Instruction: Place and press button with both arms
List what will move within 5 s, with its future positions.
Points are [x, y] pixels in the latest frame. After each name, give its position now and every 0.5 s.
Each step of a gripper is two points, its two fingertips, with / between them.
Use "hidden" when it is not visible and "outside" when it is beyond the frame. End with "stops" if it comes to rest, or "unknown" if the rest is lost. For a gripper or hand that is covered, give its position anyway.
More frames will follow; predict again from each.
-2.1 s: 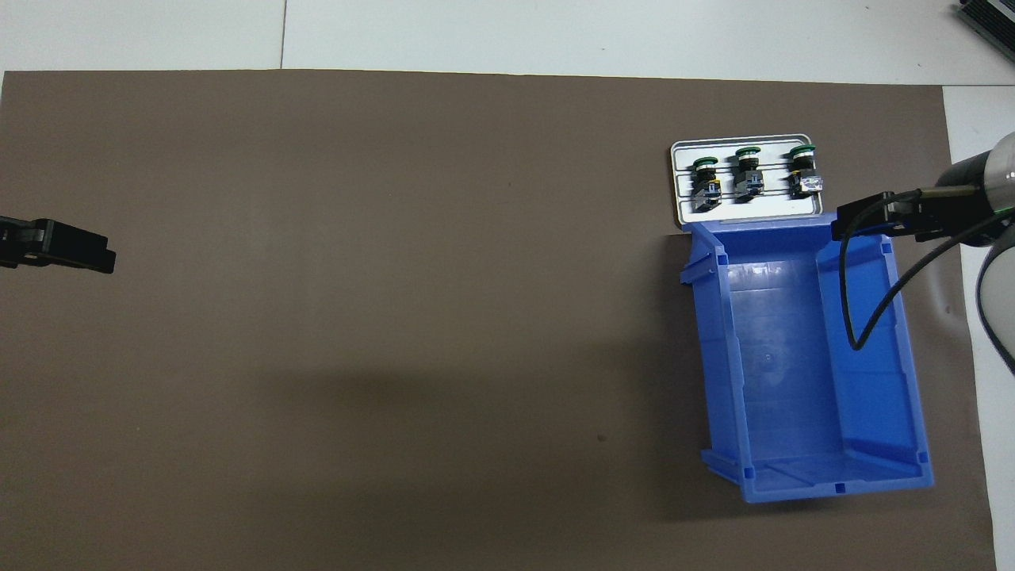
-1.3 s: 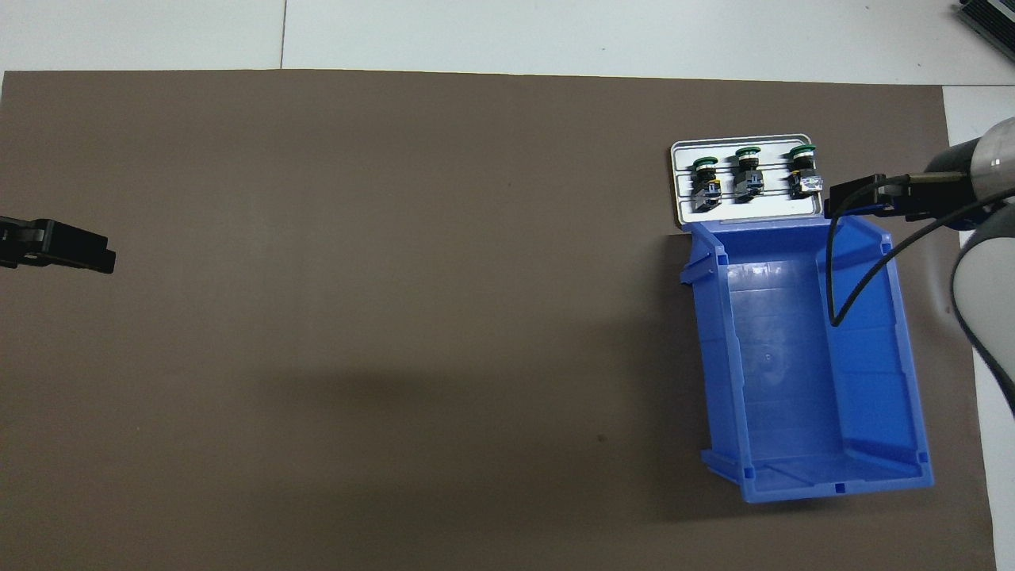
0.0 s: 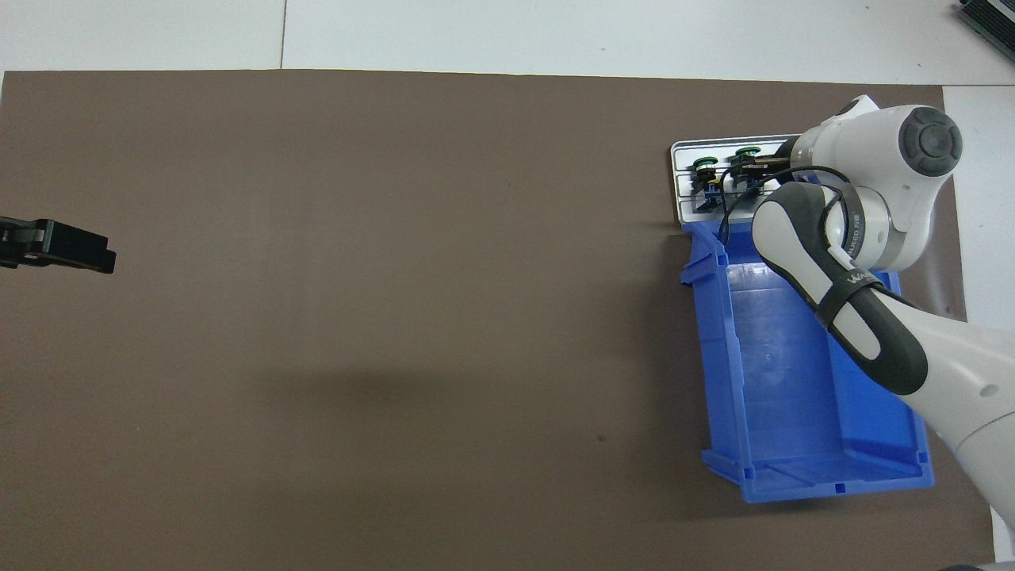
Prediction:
green push button: [747, 173] [748, 172] [756, 154] [672, 154] hidden hidden hidden [477, 251] stops
robot's left gripper: [102, 260]/[11, 257] [102, 260]/[11, 257] [102, 260]/[11, 257] [102, 260]/[11, 257] [102, 260]/[11, 257] [102, 260]/[11, 257] [102, 260]/[11, 257] [102, 260]/[11, 257] [102, 260]/[11, 257] [110, 257]/[22, 247] [206, 261]/[146, 209]
robot's right gripper: [767, 173]/[735, 172] [757, 175]/[739, 175] [773, 156]/[754, 155] [662, 173]/[642, 167] [568, 208]/[551, 195] [490, 260]/[481, 243] [476, 253]/[473, 227] [489, 262]/[484, 217] [625, 197]/[606, 149] [759, 189]/[713, 154] [865, 246]/[803, 229]

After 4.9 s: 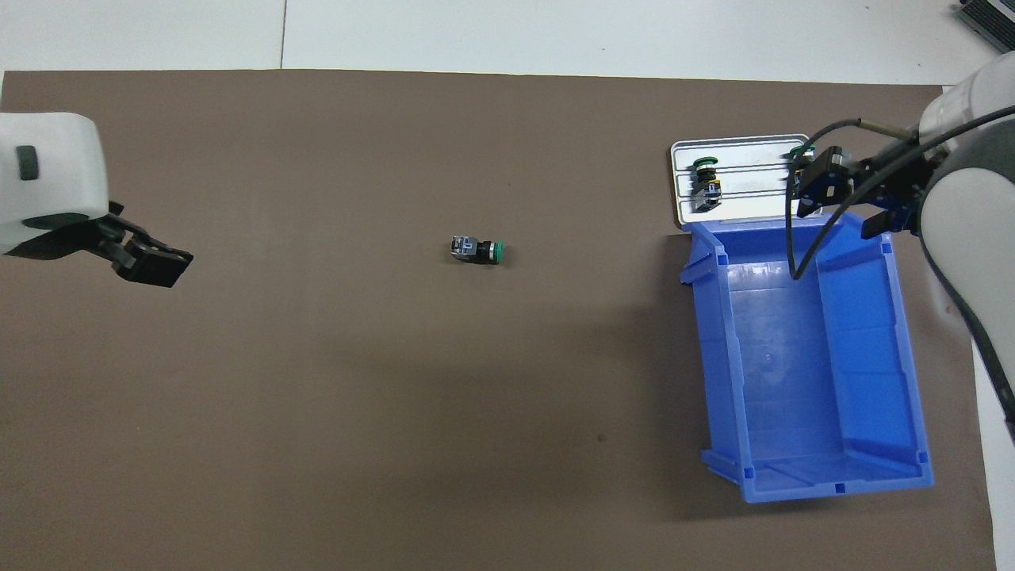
green push button: [477, 251] [477, 251] [477, 251] hidden hidden hidden hidden hidden hidden [382, 214] [354, 223]
robot's left gripper: [184, 259]/[119, 212] [320, 276]/[293, 209] [422, 263]/[405, 202] [473, 278]/[463, 222] [486, 277]/[476, 226] [496, 276]/[485, 227] [497, 270]/[487, 228] [492, 262]/[486, 236] [486, 244]/[478, 226] [427, 223]/[417, 205] [365, 231]/[356, 214]
robot's right gripper: [863, 231]/[802, 212] [866, 276]/[796, 265] [888, 245]/[811, 241] [893, 243]/[815, 239] [881, 243]/[803, 241] stops

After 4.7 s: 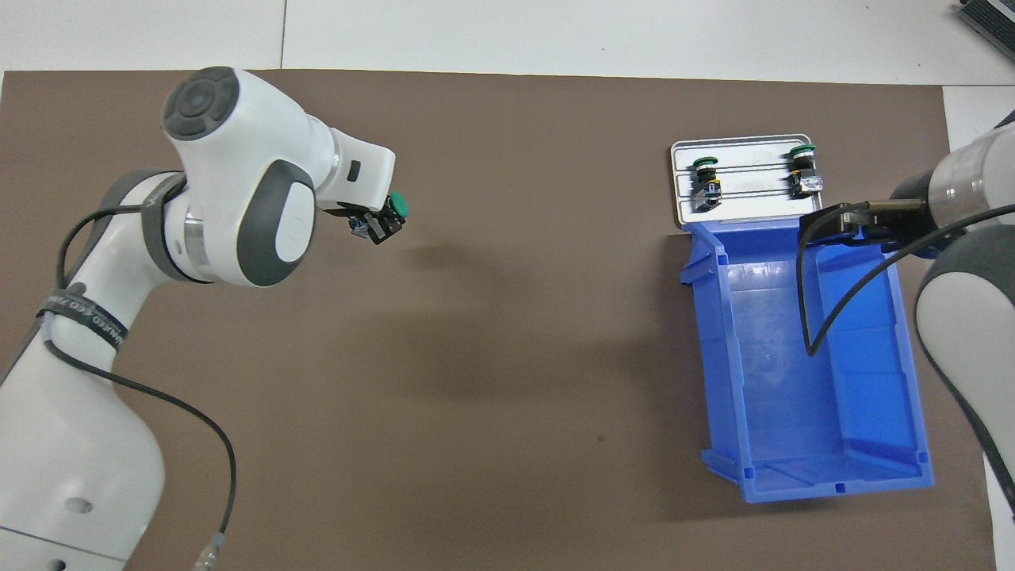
green push button: [382, 214] [335, 229] [336, 245] [353, 262] [366, 283] [370, 304] [365, 307] stops
robot's left gripper: [398, 219]/[388, 202] [344, 238]/[336, 221] [343, 253]/[335, 235] [368, 265]/[359, 248] [380, 284]/[372, 266] [381, 313]/[374, 294] [373, 312]/[362, 286] [339, 322]/[331, 294] [293, 315]/[287, 292] [263, 304]/[261, 295] [255, 298]/[255, 297]

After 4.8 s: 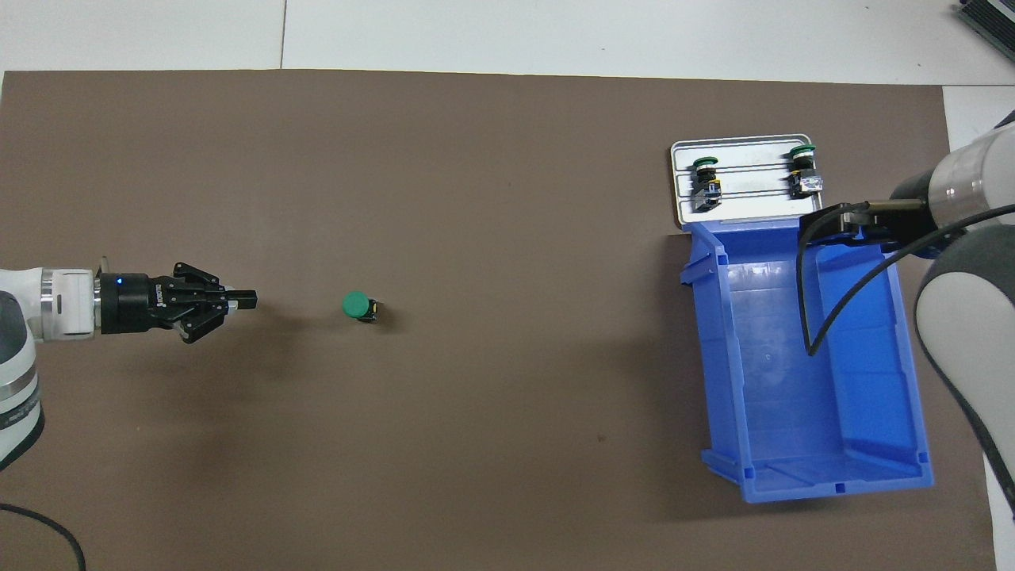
robot's left gripper: [253, 299]/[252, 295] [263, 294]/[263, 293] [314, 272]/[314, 272] [339, 283]/[338, 283] [354, 289]/[354, 289] [354, 290]/[354, 289] [320, 265]/[303, 256] [221, 265]/[156, 242] [86, 261]/[4, 240] [69, 264]/outside [67, 269]/outside

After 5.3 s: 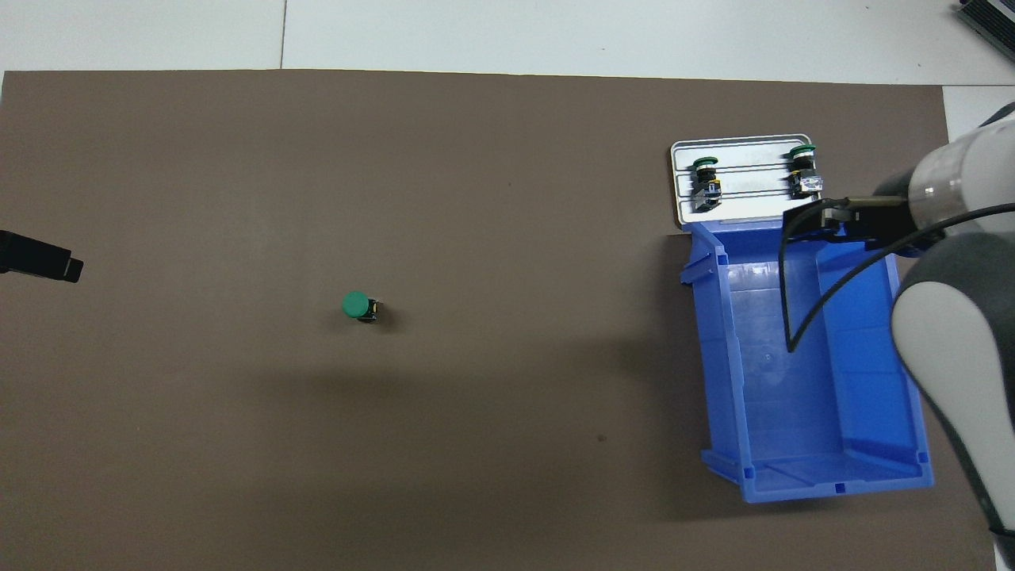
robot's right gripper: [807, 241]/[729, 236] [614, 246]/[542, 241] [467, 262]/[401, 248] [395, 285]/[340, 273] [378, 280]/[321, 276] [392, 300]/[340, 300] [390, 307]/[340, 307] [385, 308]/[342, 305] [373, 313]/[343, 311] [367, 312]/[343, 309] [427, 224]/[400, 220]

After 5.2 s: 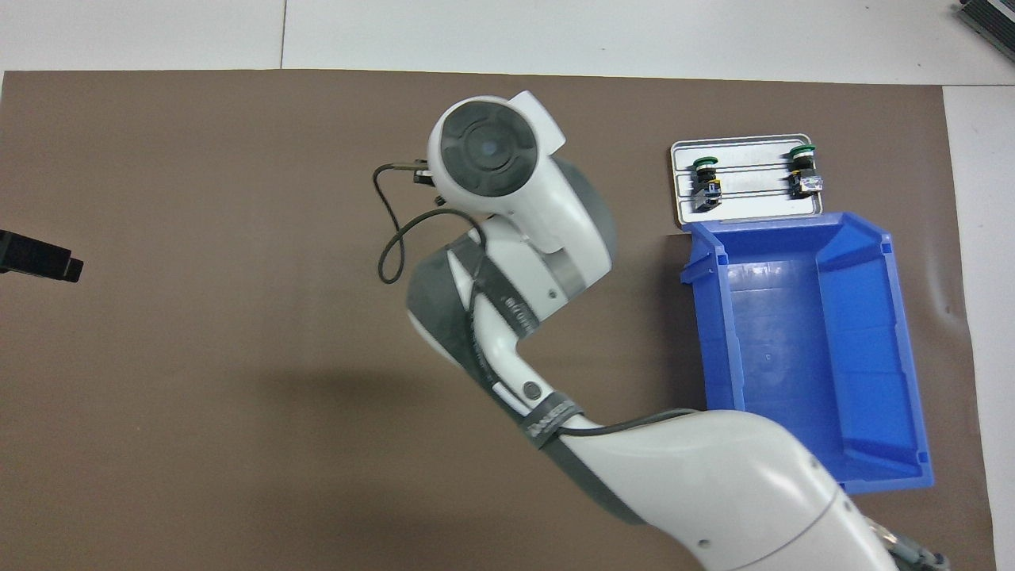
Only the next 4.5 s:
green push button: hidden hidden [820, 197] [794, 251] [767, 272] [756, 296] [747, 314] stops
robot's right gripper: [490, 184]/[462, 181] [722, 148]/[691, 146] [820, 224]/[790, 221] [791, 267]/[765, 266] [768, 281]/[744, 281] [780, 282]/[735, 283] [795, 273]/[740, 274] [876, 250]/[807, 249] [943, 264]/[862, 264] [972, 237]/[887, 237]

